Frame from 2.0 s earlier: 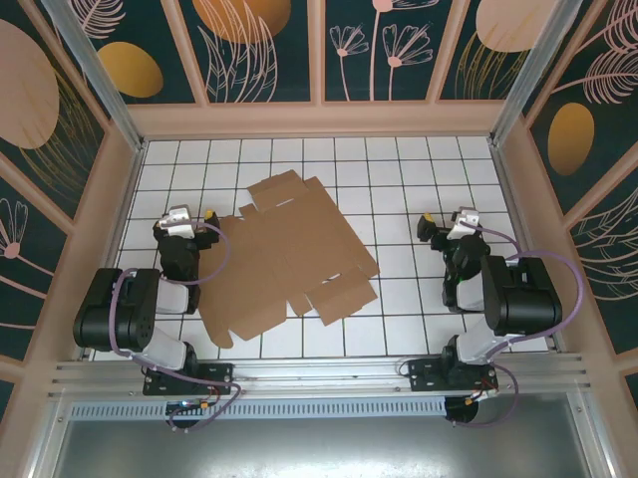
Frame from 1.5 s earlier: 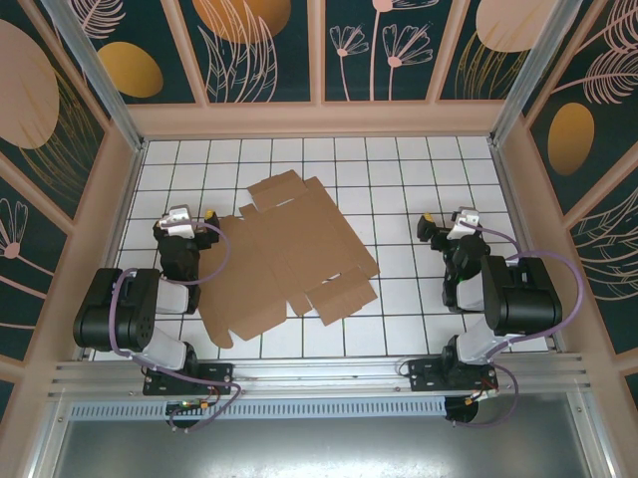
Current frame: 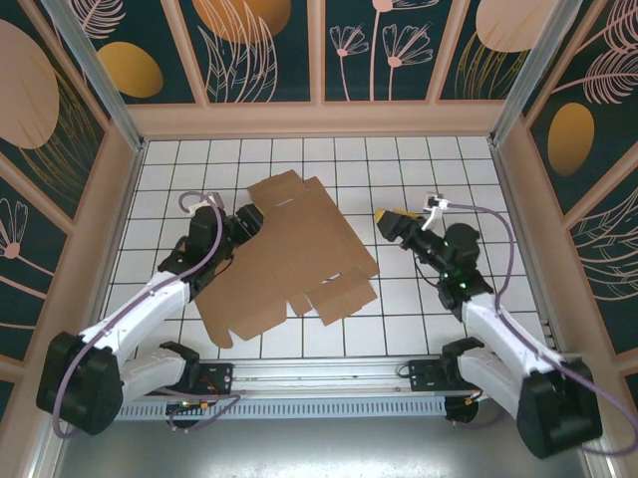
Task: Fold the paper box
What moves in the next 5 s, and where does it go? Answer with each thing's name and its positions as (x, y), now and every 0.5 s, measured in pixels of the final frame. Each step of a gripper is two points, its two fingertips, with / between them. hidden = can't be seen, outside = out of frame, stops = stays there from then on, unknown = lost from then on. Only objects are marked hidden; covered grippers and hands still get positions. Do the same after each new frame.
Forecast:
brown cardboard box blank: (278, 258) (282, 253) (303, 247) (324, 249) (314, 247) (300, 244) (300, 246) (299, 246) (308, 244) (310, 241) (313, 231)
robot's left gripper: (236, 225)/(256, 211) (259, 264)/(260, 264) (297, 253)/(297, 253) (282, 244)/(282, 244) (278, 264)/(278, 264) (276, 258)/(277, 258) (280, 261)/(280, 261) (279, 260)/(279, 260) (282, 249)/(282, 249) (282, 245)/(282, 245) (313, 228)/(329, 237)
robot's right gripper: (377, 210)/(391, 212) (332, 261)/(336, 261) (374, 251)/(374, 251) (377, 244)/(387, 247) (371, 274)/(381, 277) (338, 284)/(351, 286) (379, 258)/(400, 268) (379, 264)/(397, 274) (364, 280)/(377, 289) (367, 285)/(369, 287) (370, 275)/(370, 275)

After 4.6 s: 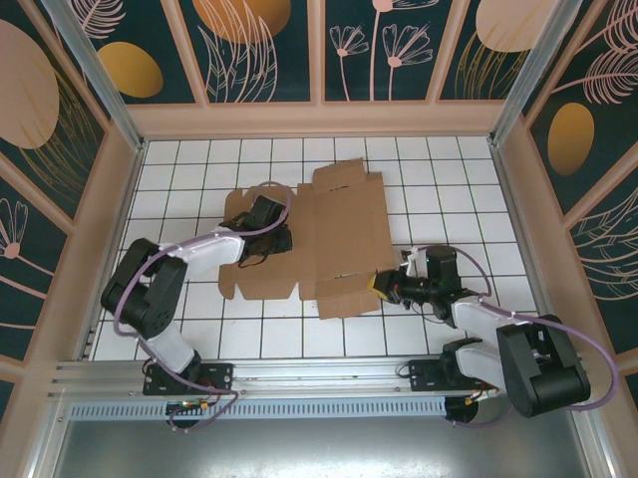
brown cardboard box blank: (310, 240) (313, 229) (317, 219) (319, 212) (329, 203) (354, 193) (375, 204) (362, 241) (361, 242) (336, 242) (317, 248)
robot's left gripper: (282, 241)/(287, 240) (325, 239)/(341, 255) (332, 268)/(342, 296) (333, 259)/(337, 266) (335, 250)/(336, 250) (351, 166)/(351, 166) (295, 182)/(295, 182) (265, 206)/(280, 200) (319, 199)/(319, 199) (310, 238)/(310, 238) (292, 248)/(293, 248)
robot's right gripper: (368, 284)/(369, 285) (370, 270)/(370, 271) (369, 259)/(369, 260) (369, 254)/(369, 255) (382, 207)/(385, 222) (473, 133)/(486, 145) (430, 162)/(446, 173) (391, 213)/(411, 221) (376, 259)/(377, 259) (337, 262)/(337, 262) (352, 257)/(352, 257)

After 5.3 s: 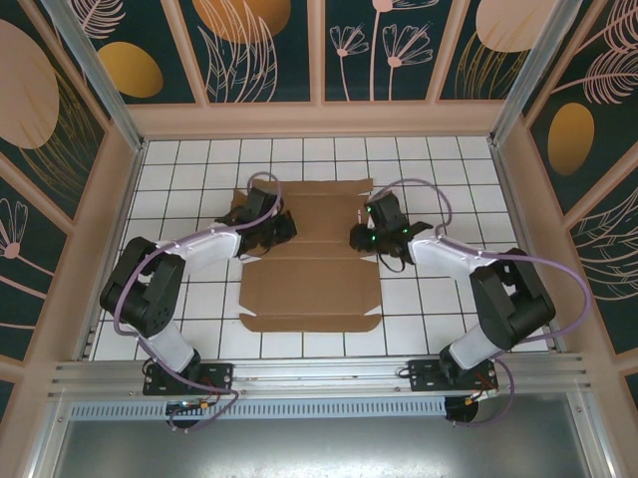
robot's left gripper: (292, 230)/(293, 230) (297, 218)/(297, 218) (296, 221)/(296, 221) (307, 181)/(307, 181) (310, 192)/(310, 192) (310, 192)/(310, 192) (311, 191)/(311, 191) (309, 171)/(309, 170) (313, 214)/(313, 214) (312, 220)/(312, 220) (311, 220)/(311, 220)
robot's right gripper: (355, 238)/(363, 239) (372, 188)/(390, 192) (386, 201)/(403, 207) (368, 169)/(384, 174) (359, 178)/(373, 184) (347, 172)/(358, 179) (339, 176)/(351, 182) (363, 156)/(379, 162) (389, 203)/(403, 211) (384, 212)/(387, 214) (370, 200)/(373, 202)

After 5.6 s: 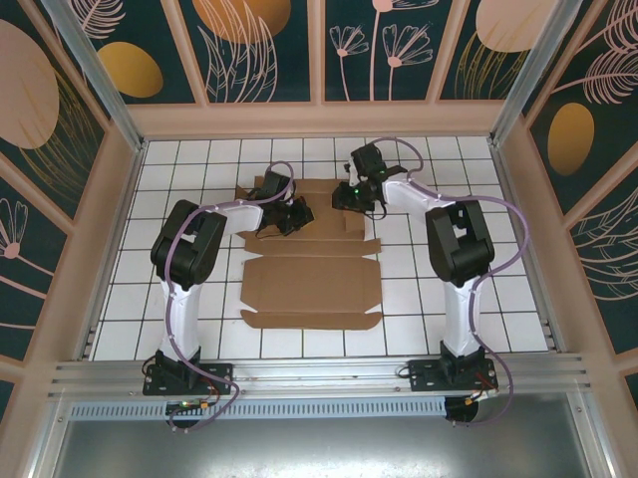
robot's right gripper: (336, 204)/(344, 205) (372, 189)/(391, 194) (375, 207)/(389, 214) (366, 212)/(373, 218) (341, 202)/(351, 204) (320, 215)/(339, 211) (325, 212)/(345, 208) (378, 202)/(398, 206) (374, 204)/(376, 204) (364, 207)/(371, 203) (376, 189)/(396, 192)

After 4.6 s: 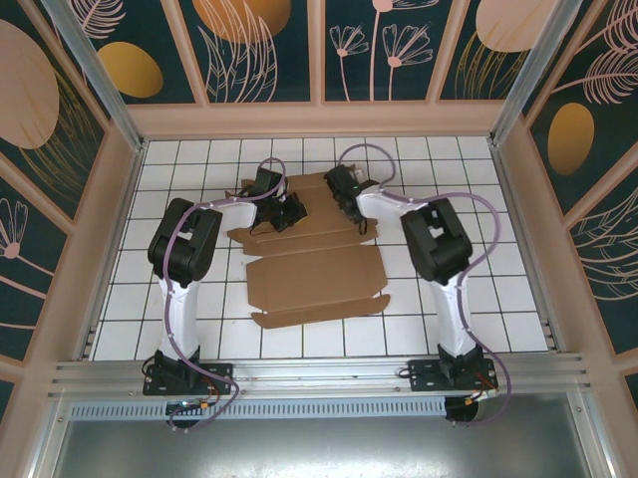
brown cardboard box blank: (309, 248) (310, 247) (310, 247) (310, 247) (314, 249) (318, 251) (322, 253) (322, 253) (321, 251) stops
robot's left gripper: (304, 216)/(304, 215) (304, 215)/(304, 215) (304, 216)/(304, 215) (304, 215)/(304, 215) (306, 216)/(307, 216) (323, 222)/(323, 221) (296, 187)/(298, 186) (251, 190)/(259, 183) (235, 191)/(250, 182) (248, 163)/(262, 157) (252, 176)/(265, 169)
robot's right gripper: (364, 207)/(378, 201) (371, 203)/(391, 207) (362, 231)/(376, 235) (343, 233)/(352, 234) (347, 209)/(359, 210) (338, 208)/(359, 206) (337, 214)/(361, 209) (324, 224)/(349, 216) (323, 223)/(346, 215) stops

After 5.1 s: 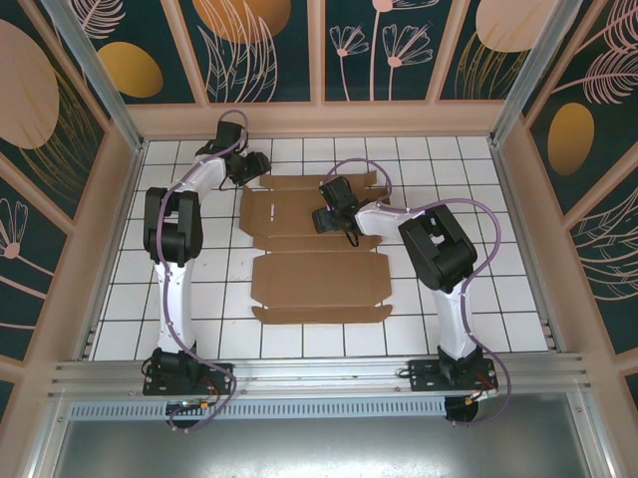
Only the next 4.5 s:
robot's left gripper: (253, 176)/(266, 169) (260, 177)/(272, 170) (269, 173)/(280, 167) (284, 181)/(296, 176) (262, 197)/(277, 190) (234, 193)/(251, 187) (245, 203)/(256, 199) (251, 203)/(252, 202) (273, 193)/(276, 192) (288, 203)/(301, 198)

